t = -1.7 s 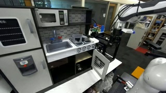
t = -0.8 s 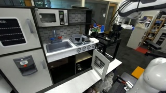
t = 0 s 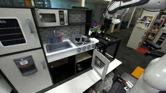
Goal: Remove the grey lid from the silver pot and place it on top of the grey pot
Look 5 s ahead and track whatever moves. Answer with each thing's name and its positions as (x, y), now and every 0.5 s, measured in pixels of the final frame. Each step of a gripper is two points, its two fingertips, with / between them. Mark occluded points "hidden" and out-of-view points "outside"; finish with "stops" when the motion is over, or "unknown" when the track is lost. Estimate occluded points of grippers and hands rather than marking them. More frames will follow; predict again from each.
gripper: (105, 32)/(102, 34) (103, 32)/(100, 33) (103, 31)/(99, 33) (98, 31)/(95, 33) (96, 32)/(92, 35) (92, 32)/(89, 35) (91, 33)/(87, 35) stops

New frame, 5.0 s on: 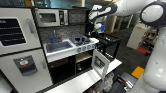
grey lid: (85, 37) (84, 37) (83, 36) (83, 35) (82, 33) (81, 31) (78, 33) (76, 35) (76, 36) (75, 36) (73, 33)
gripper: (90, 34)/(87, 36) (89, 35)/(86, 36) (88, 35)/(86, 36) (88, 33)/(86, 34) (90, 30)/(87, 31) (87, 30)/(84, 31) (84, 32)/(80, 33) (83, 34)/(79, 34) (81, 34)/(77, 35) (79, 34)/(76, 35) (79, 31)/(75, 32)

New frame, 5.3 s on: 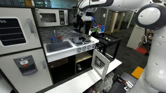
grey lid: (74, 31) (75, 32) (76, 34) (76, 35) (76, 35) (76, 34) (75, 34) (75, 35) stops
gripper: (79, 30)/(76, 31) (81, 31)/(78, 32) (82, 33)/(79, 34) (82, 34)/(80, 35) (83, 33)/(80, 34) (82, 32)/(79, 33) (81, 32)/(78, 33) (81, 33)/(77, 34) (81, 33)/(77, 34) (80, 34)/(77, 35) (81, 34)/(76, 35)

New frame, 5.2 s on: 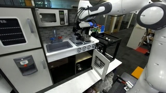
gripper: (81, 33)/(75, 35) (82, 32)/(76, 33) (84, 32)/(78, 33) (86, 35)/(79, 36) (86, 36)/(80, 37) (86, 37)/(80, 38) (86, 38)/(80, 39) (85, 38)/(79, 40) (85, 39)/(79, 40) (83, 40)/(80, 40) (82, 40)/(80, 40)

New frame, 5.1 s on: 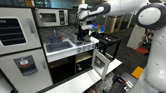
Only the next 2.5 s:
gripper: (83, 40)/(80, 40) (84, 39)/(79, 40) (84, 37)/(78, 39) (85, 34)/(79, 36) (85, 29)/(79, 31) (85, 27)/(79, 28)

